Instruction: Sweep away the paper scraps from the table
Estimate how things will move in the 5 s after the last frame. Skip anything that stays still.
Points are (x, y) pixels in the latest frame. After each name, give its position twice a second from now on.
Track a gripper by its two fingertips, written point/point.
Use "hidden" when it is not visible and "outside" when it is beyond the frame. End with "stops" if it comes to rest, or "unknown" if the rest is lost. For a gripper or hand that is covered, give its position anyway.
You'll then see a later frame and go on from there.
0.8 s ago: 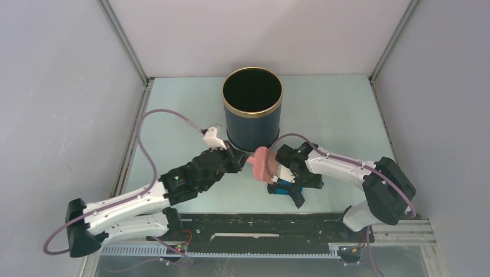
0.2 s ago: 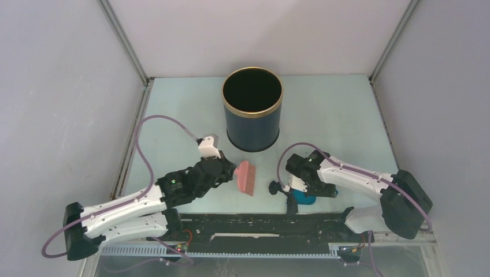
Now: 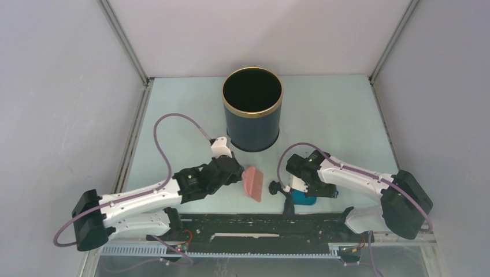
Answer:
pink hand brush: (246, 183) (274, 184) (271, 169) (262, 158) (245, 167) (232, 177) (232, 178) (232, 180) stops
blue dustpan: (313, 191) (309, 193) (299, 187) (295, 183) (287, 172) (279, 159) (275, 142) (270, 106) (268, 72) (268, 65) (288, 47)
long black paper scrap: (289, 204) (292, 204) (288, 198) (287, 194) (279, 184) (271, 174) (269, 159) (266, 123) (261, 93) hidden hidden
robot's left gripper: (242, 168)/(243, 168) (270, 167)/(271, 167) (269, 155)/(269, 155) (255, 144)/(255, 144) (230, 158)/(231, 158) (226, 168)/(226, 168) (226, 168)/(226, 167) (226, 170)/(226, 170) (227, 173)/(227, 173) stops
robot's right gripper: (335, 196)/(335, 192) (330, 198)/(331, 195) (323, 197)/(323, 194) (319, 193)/(319, 189) (311, 175)/(312, 172) (305, 169)/(305, 166) (303, 156)/(302, 152) (296, 115)/(297, 111) (299, 74)/(300, 70) (293, 63)/(292, 60) (304, 51)/(304, 48)

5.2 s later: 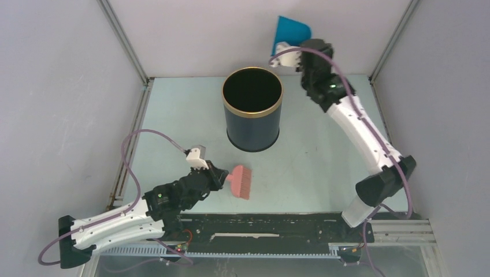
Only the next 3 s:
blue dustpan: (297, 40) (341, 107) (310, 165) (302, 171) (297, 174) stops
robot's left gripper: (226, 171)/(227, 171) (224, 170)/(224, 170) (228, 167)/(228, 167) (231, 168)/(231, 168) (219, 172)/(229, 168) (188, 137)/(211, 133) (183, 132)/(207, 132)
robot's right gripper: (328, 49)/(329, 45) (364, 124)/(366, 121) (330, 184)/(331, 181) (319, 188)/(320, 185) (316, 189)/(323, 170) (340, 126)/(363, 123) (310, 123)/(330, 118)

